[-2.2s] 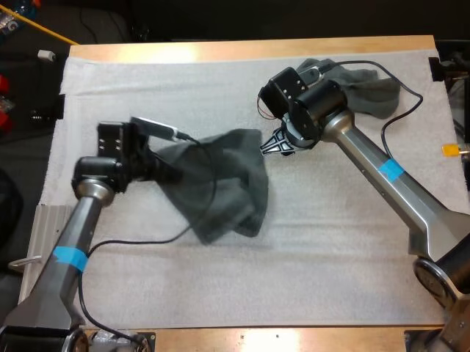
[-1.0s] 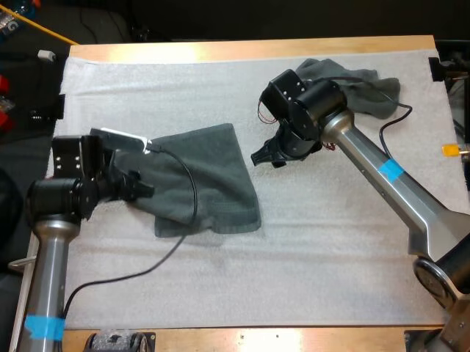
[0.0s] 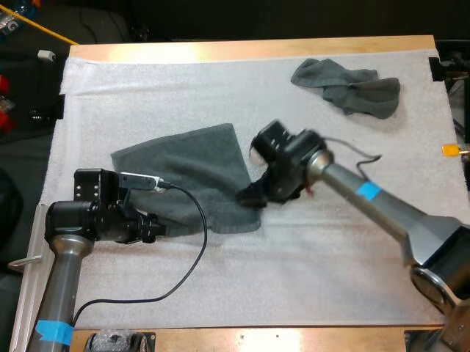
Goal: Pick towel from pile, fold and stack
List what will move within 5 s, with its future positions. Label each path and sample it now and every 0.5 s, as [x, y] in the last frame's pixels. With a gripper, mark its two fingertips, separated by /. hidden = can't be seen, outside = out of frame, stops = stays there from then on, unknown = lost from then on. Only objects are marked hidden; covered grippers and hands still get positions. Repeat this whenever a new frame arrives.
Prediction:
dark gray towel: [191, 182] [191, 182] [192, 182] [196, 183] [202, 184] [203, 185] [216, 187] [228, 189] [234, 202] [241, 214] [248, 227]
robot's left gripper: [136, 216]/[165, 215] [140, 216]/[169, 215] [140, 219]/[168, 218] [155, 220]/[181, 218] [159, 215]/[186, 217] [166, 225]/[190, 226] [183, 221]/[186, 221] [179, 203]/[182, 203] [191, 233]/[194, 233] [190, 243]/[192, 244] [206, 178]/[208, 178]
robot's right gripper: [256, 199]/[275, 187] [248, 211]/[269, 204] [253, 211]/[262, 209] [274, 193]/[275, 192] [280, 195]/[281, 194] [281, 195]/[281, 195] [281, 190]/[281, 190] [296, 175]/[296, 175] [323, 220]/[324, 219] [341, 247]/[341, 247] [319, 194]/[319, 194]

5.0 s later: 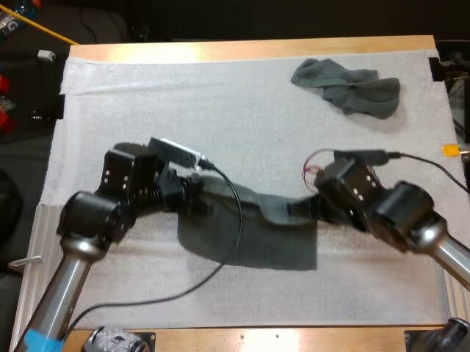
dark gray towel: [248, 227] [245, 213] [245, 205] [246, 199] stops
robot's left gripper: [206, 178]/[208, 178] [205, 146]/[207, 146] [212, 142]/[215, 142] [202, 129]/[230, 131] [189, 123]/[220, 131] [168, 146]/[202, 156] [156, 194]/[190, 202] [158, 214]/[190, 221] [158, 214]/[190, 221] [158, 214]/[191, 221] [171, 232]/[201, 239]
robot's right gripper: [319, 194]/[319, 194] [311, 167]/[312, 167] [307, 148]/[307, 148] [287, 125]/[306, 123] [288, 116]/[319, 109] [325, 150]/[360, 140] [321, 200]/[355, 185] [311, 239]/[341, 232] [294, 250]/[317, 249] [301, 250]/[306, 250] [317, 246]/[318, 246]

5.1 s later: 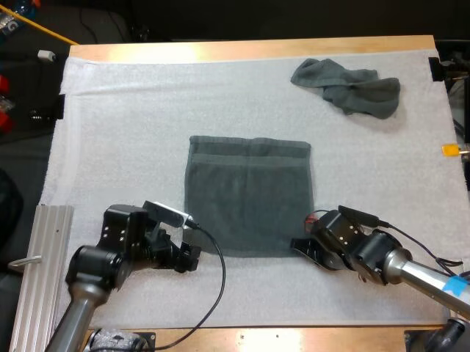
dark gray towel: [249, 197] [249, 197] [250, 198] [247, 216] [247, 210] [247, 200] [247, 196] stops
robot's left gripper: [176, 235]/[204, 241] [188, 231]/[215, 235] [205, 234]/[212, 234] [202, 257]/[202, 257] [211, 241]/[211, 241] [210, 193]/[210, 193] [206, 184]/[206, 184] [197, 178]/[208, 172] [205, 137]/[217, 133] [192, 160]/[209, 159] [188, 196]/[207, 199]
robot's right gripper: [317, 246]/[318, 246] [317, 246]/[318, 246] [317, 246]/[318, 246] [317, 250]/[318, 250] [308, 239]/[308, 239] [317, 195]/[317, 195] [309, 185]/[310, 185] [300, 177]/[310, 187] [291, 146]/[306, 155] [293, 160]/[316, 160] [323, 188]/[352, 180]

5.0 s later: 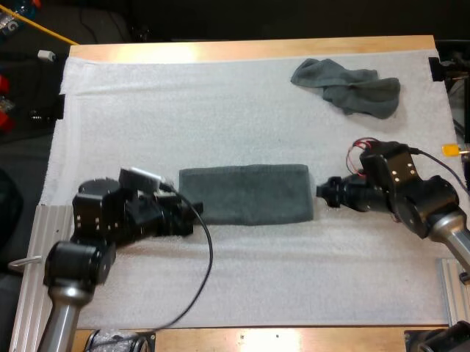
dark gray towel: [245, 195] [245, 195] [245, 195] [245, 195] [245, 195] [283, 202] [325, 210] [310, 210] [295, 210] stops
robot's left gripper: [188, 196]/[207, 199] [188, 215]/[212, 221] [187, 219]/[211, 224] [187, 219]/[211, 224] [187, 219]/[211, 224] [185, 231]/[210, 237] [186, 233]/[211, 239] stops
robot's right gripper: [323, 188]/[352, 180] [344, 177]/[372, 173] [331, 174]/[354, 174] [303, 185]/[323, 186] [288, 189]/[303, 190] [340, 195]/[341, 195] [373, 197]/[374, 197] [290, 201]/[291, 201] [273, 201]/[288, 202] [245, 209]/[270, 209] [273, 202]/[303, 193]

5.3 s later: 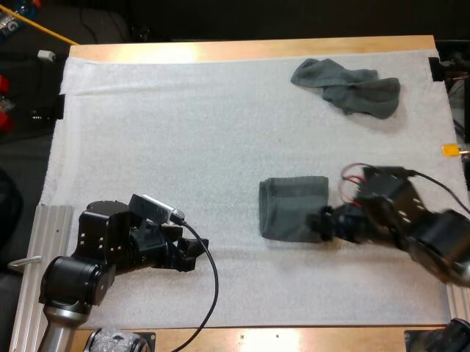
dark gray towel: [295, 209] [295, 209] [295, 209] [295, 209] [295, 209] [295, 210] [306, 210] [224, 201] [157, 202] [133, 206] [130, 207]
robot's left gripper: [189, 230]/[212, 237] [190, 220]/[216, 227] [239, 212]/[263, 216] [260, 218]/[284, 213] [267, 218]/[290, 210] [281, 221]/[304, 210] [307, 222]/[314, 218] [235, 196]/[236, 196] [140, 201]/[142, 201] [119, 204]/[121, 203] [88, 185]/[118, 179]
robot's right gripper: [308, 216]/[340, 203] [352, 240]/[387, 224] [363, 253]/[399, 236] [371, 267]/[406, 248] stops

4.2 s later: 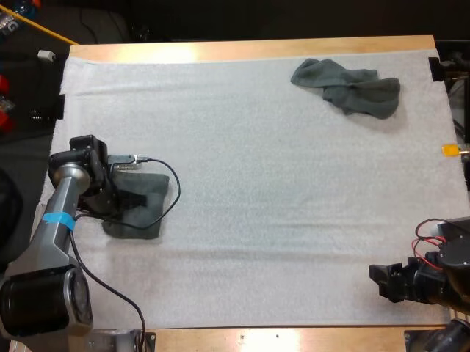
robot's left gripper: [122, 204]/[124, 203] [108, 204]/[123, 201] [108, 176]/[135, 170] [116, 206]/[142, 200] [121, 211]/[146, 205] [120, 162]/[145, 154] [127, 175]/[151, 167] [116, 137]/[142, 129] [113, 127]/[143, 123] [105, 142]/[137, 140] [109, 178]/[141, 177]
robot's right gripper: [370, 270]/[406, 251] [370, 270]/[406, 251] [370, 270]/[406, 251] [370, 270]/[406, 251] [370, 270]/[406, 251] [370, 270]/[405, 252] [348, 244]/[380, 225] [348, 239]/[380, 220] [332, 200]/[368, 182] [400, 173]/[441, 163] [453, 195]/outside

